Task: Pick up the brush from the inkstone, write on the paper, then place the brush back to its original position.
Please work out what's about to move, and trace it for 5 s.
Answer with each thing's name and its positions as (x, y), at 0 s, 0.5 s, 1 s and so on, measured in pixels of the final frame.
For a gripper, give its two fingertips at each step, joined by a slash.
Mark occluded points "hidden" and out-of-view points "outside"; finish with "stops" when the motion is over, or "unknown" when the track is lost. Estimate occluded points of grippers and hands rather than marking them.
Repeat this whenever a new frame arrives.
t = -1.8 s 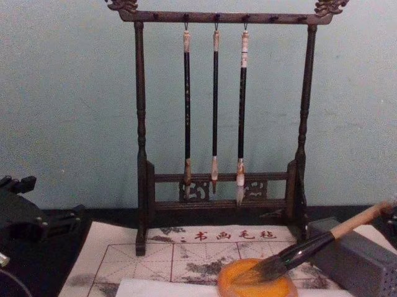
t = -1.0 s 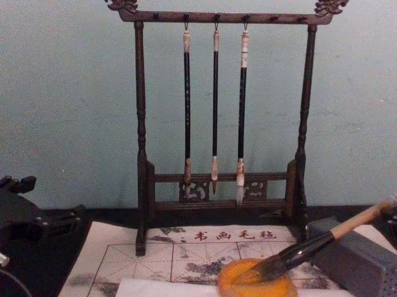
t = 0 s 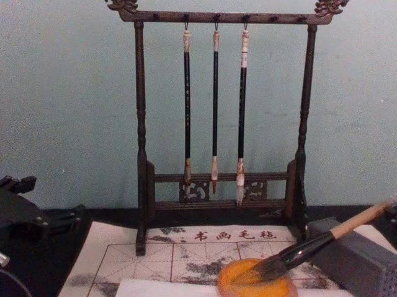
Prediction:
robot's right gripper: (388, 210)/outside outside outside (391, 193)/outside (374, 192)/outside (370, 189)/(389, 222) (369, 186)/(385, 221) (367, 185)/(382, 220) (367, 185)/(382, 220) (368, 186)/(381, 219) (370, 193)/(378, 212)

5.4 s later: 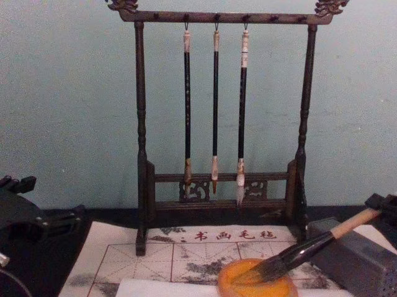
large calligraphy brush with wooden handle: (315, 244) (315, 244) (318, 239) (324, 226) (326, 212) (320, 201) (307, 197) (290, 201) (274, 204) (262, 209) (260, 211)
robot's right gripper: (374, 200)/(377, 207) (374, 200)/(377, 207) (377, 198)/(380, 205) (384, 184)/(386, 192) (387, 171)/(389, 178) (381, 157)/(382, 164) (365, 150)/(367, 158) (344, 150)/(346, 157) (325, 150)/(329, 156) (306, 153)/(310, 159) (307, 154)/(311, 160)

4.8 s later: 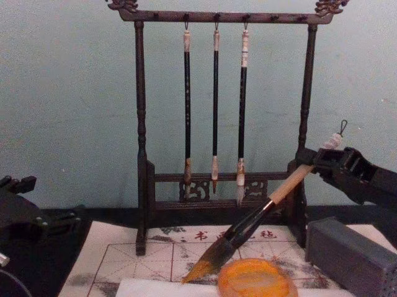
large calligraphy brush with wooden handle: (260, 212) (261, 211) (253, 214) (232, 224) (222, 238) (221, 246) (221, 251) (225, 253) (236, 251) (245, 246) (248, 237)
robot's right gripper: (307, 155)/(310, 160) (307, 154)/(311, 160) (307, 153)/(311, 159) (277, 160)/(281, 166) (263, 172)/(267, 178) (260, 179)/(264, 184) (258, 185)/(262, 190) (261, 187)/(266, 192) (272, 184)/(277, 189) (285, 183)/(290, 188) (288, 176)/(292, 181)

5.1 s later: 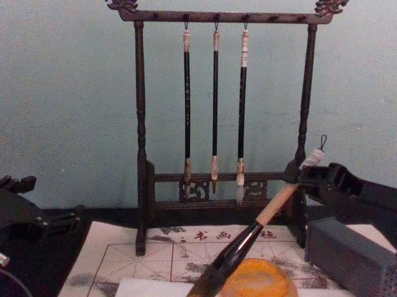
large calligraphy brush with wooden handle: (248, 236) (250, 229) (251, 228) (260, 225) (279, 219) (304, 221) (315, 226) (315, 232) (315, 237) (315, 241) (316, 244)
robot's right gripper: (289, 173)/(293, 179) (293, 168)/(296, 174) (291, 168)/(295, 174) (305, 166)/(308, 173) (329, 165)/(332, 171) (361, 170)/(364, 177) (373, 176)/(377, 183) (371, 183)/(375, 190) (371, 188)/(375, 196) (374, 197)/(378, 205) (376, 201)/(380, 209)

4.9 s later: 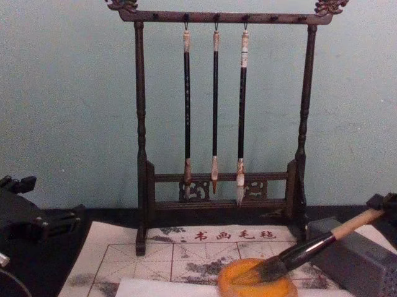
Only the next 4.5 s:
robot's right gripper: (376, 201)/(380, 209) (375, 200)/(379, 208) (373, 197)/(379, 210) (367, 187)/(383, 219) (368, 181)/(388, 219) (380, 201)/outside outside outside stops

